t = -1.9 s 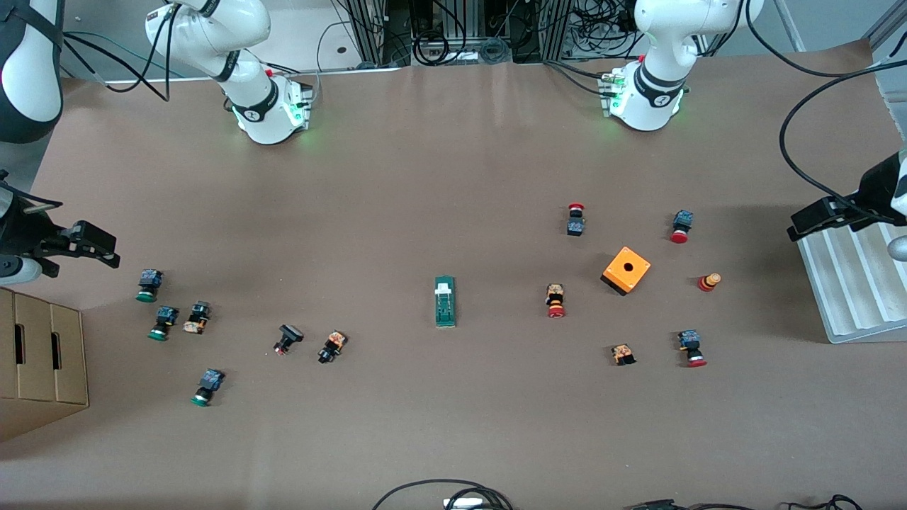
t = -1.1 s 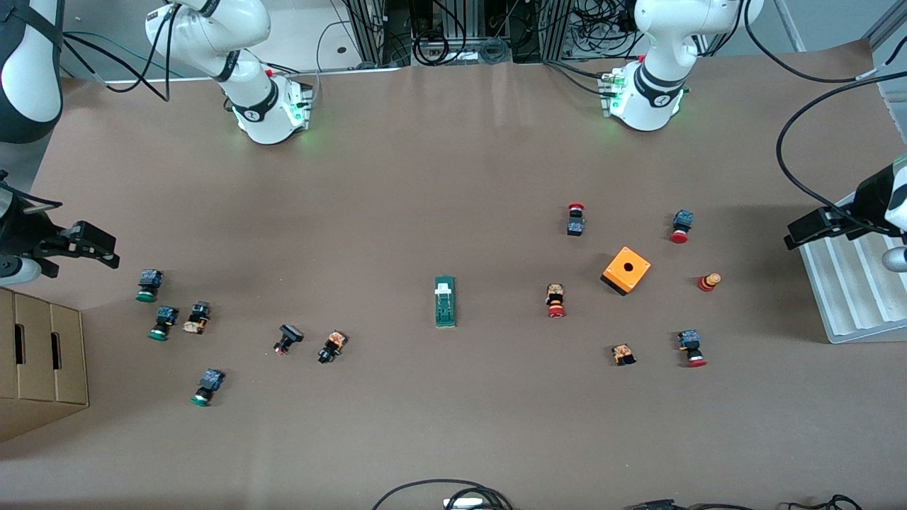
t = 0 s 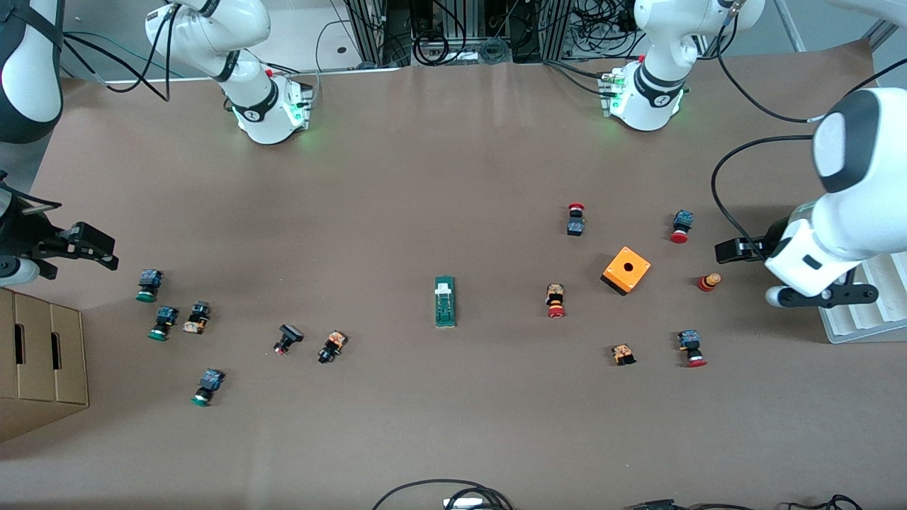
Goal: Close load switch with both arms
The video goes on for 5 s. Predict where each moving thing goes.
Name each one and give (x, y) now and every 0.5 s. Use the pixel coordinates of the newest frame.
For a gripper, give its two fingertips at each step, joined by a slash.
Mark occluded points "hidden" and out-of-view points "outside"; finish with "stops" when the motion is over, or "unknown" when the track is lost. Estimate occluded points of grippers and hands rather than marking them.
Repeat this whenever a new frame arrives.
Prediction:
robot's left gripper: (725, 257)/(778, 253) (693, 255)/(751, 257) (674, 260)/(731, 266) (606, 269)/(657, 270) (565, 275)/(608, 261) (549, 284)/(586, 259) (496, 284)/(528, 257) (471, 285)/(505, 262) (453, 288)/(490, 269) (438, 282)/(477, 265) (421, 276)/(461, 262)

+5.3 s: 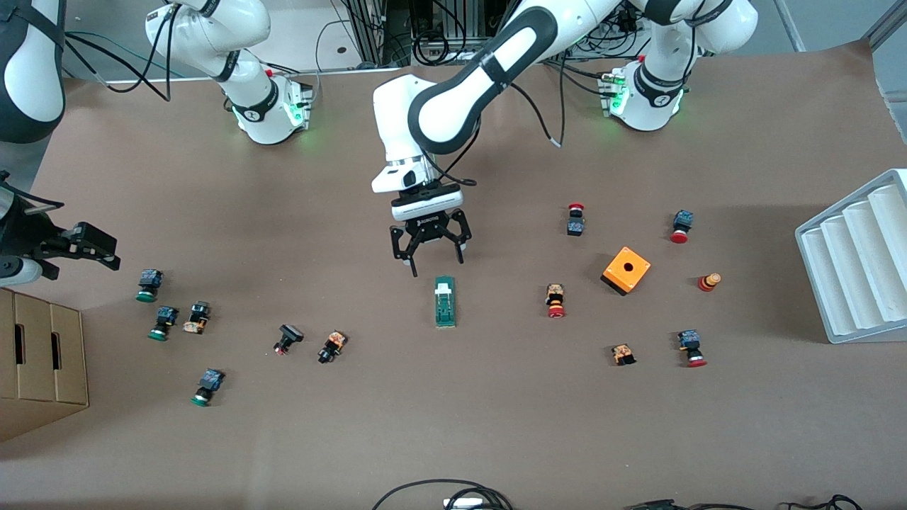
robot's right gripper: (62, 274)/(117, 266) (62, 274)/(117, 266) (62, 274)/(117, 266) (62, 274)/(117, 266) (62, 274)/(117, 266) (62, 274)/(117, 266) (62, 274)/(117, 266) (61, 274)/(116, 266) (72, 279)/(126, 271) (99, 280)/(151, 270) (160, 286)/(206, 276)

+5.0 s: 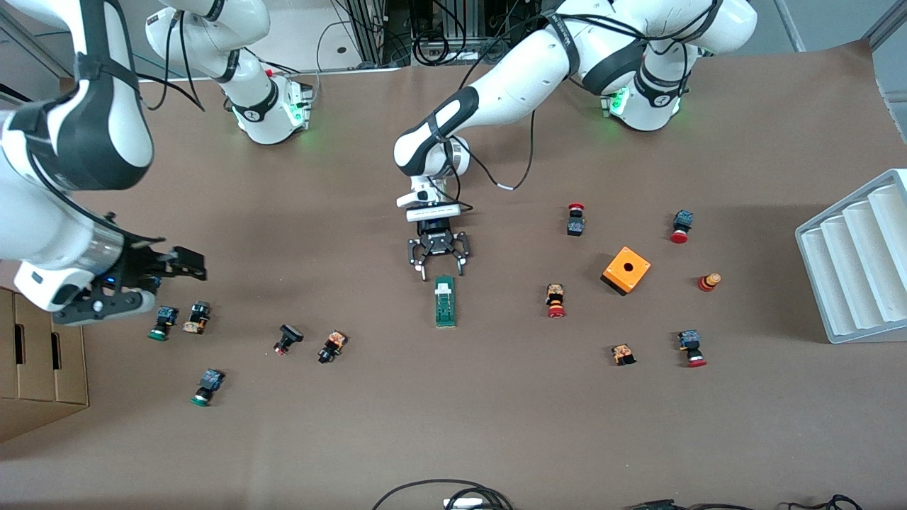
robot's right gripper: (160, 286)/(206, 276) (240, 287)/(284, 290) (281, 290)/(322, 302) (320, 293)/(357, 312) (386, 285)/(412, 315) (425, 280)/(441, 311) (435, 276)/(447, 302) (441, 273)/(451, 294) (442, 275)/(450, 292) stops

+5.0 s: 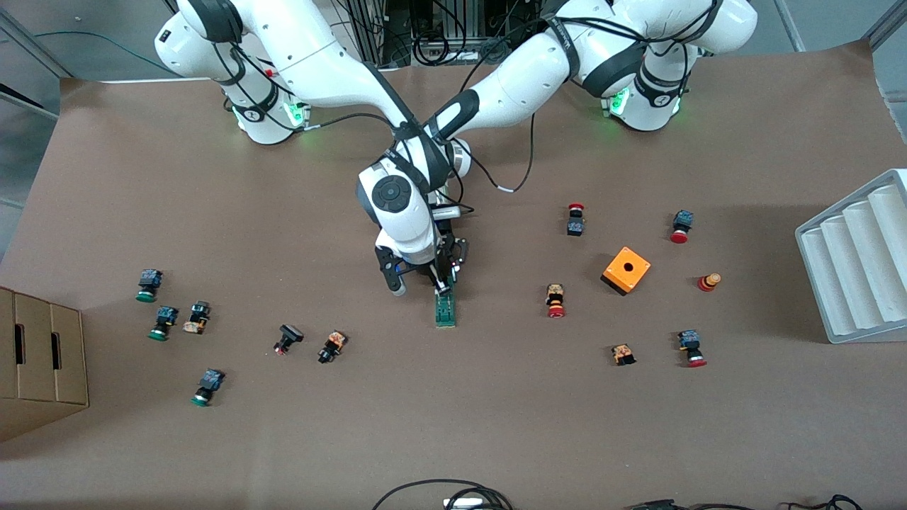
white load switch lever: (444, 290) (444, 292) (444, 293) (444, 293) (444, 294) (444, 299) (444, 303) (444, 308) (444, 316) (444, 322) (444, 324)
robot's right gripper: (443, 281)/(449, 294) (442, 283)/(448, 295) (441, 286)/(445, 297) (443, 285)/(447, 294) (443, 285)/(446, 294) (443, 288)/(446, 297) (444, 293)/(446, 300) (444, 300)/(446, 306) (445, 309)/(446, 315) (446, 321)/(448, 327) (447, 323)/(449, 330)

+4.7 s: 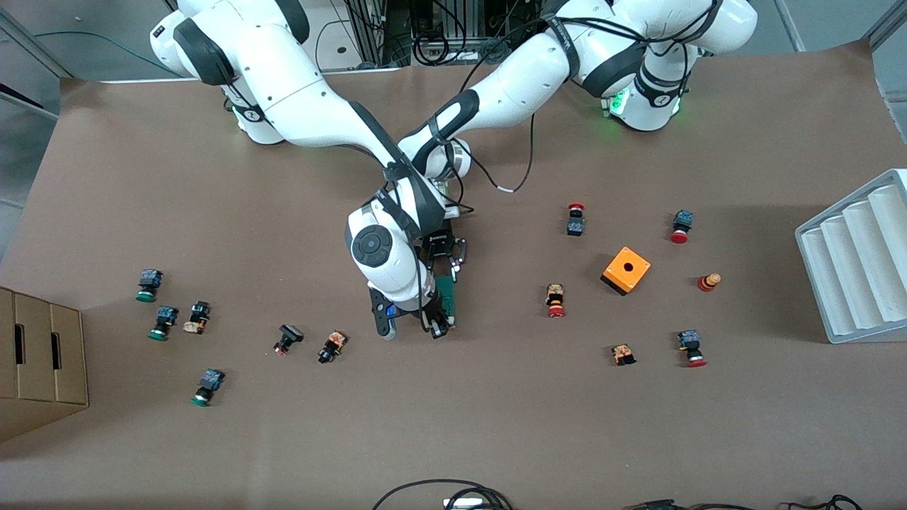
robot's left gripper: (437, 288)/(456, 285) (437, 288)/(456, 285) (437, 288)/(456, 285) (437, 288)/(456, 285) (432, 288)/(460, 283) (427, 286)/(462, 281) (420, 286)/(456, 280) (405, 278)/(443, 273) (404, 278)/(445, 269) (397, 277)/(441, 269) (399, 269)/(446, 262)
robot's right gripper: (446, 322)/(448, 328) (447, 324)/(449, 330) (448, 327)/(450, 333) (450, 326)/(452, 334) (429, 315)/(439, 348) (326, 288)/(351, 320) (187, 251)/(226, 262) (96, 247)/(142, 242) (76, 252)/(125, 244) stops

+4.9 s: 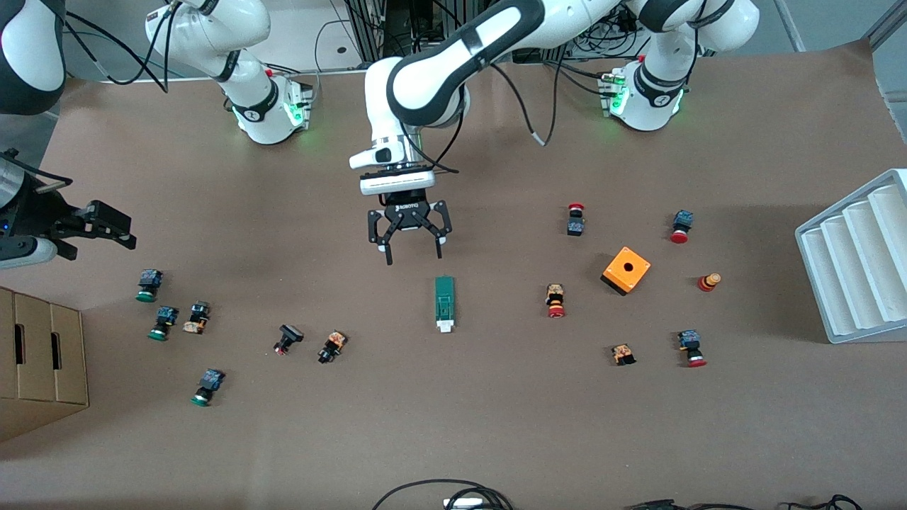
robot's left gripper: (393, 268)/(439, 261) (413, 289)/(464, 282) (416, 286)/(466, 281) (432, 283)/(485, 279) (444, 273)/(499, 273) (475, 277)/(533, 281) (516, 287)/(577, 293) (575, 300)/(637, 301) (620, 289)/(679, 286) (721, 294)/(775, 284) (802, 278)/(856, 265)
robot's right gripper: (79, 255)/(133, 245) (61, 248)/(115, 240) (49, 245)/(102, 238) (49, 245)/(103, 238) (55, 242)/(108, 234) stops

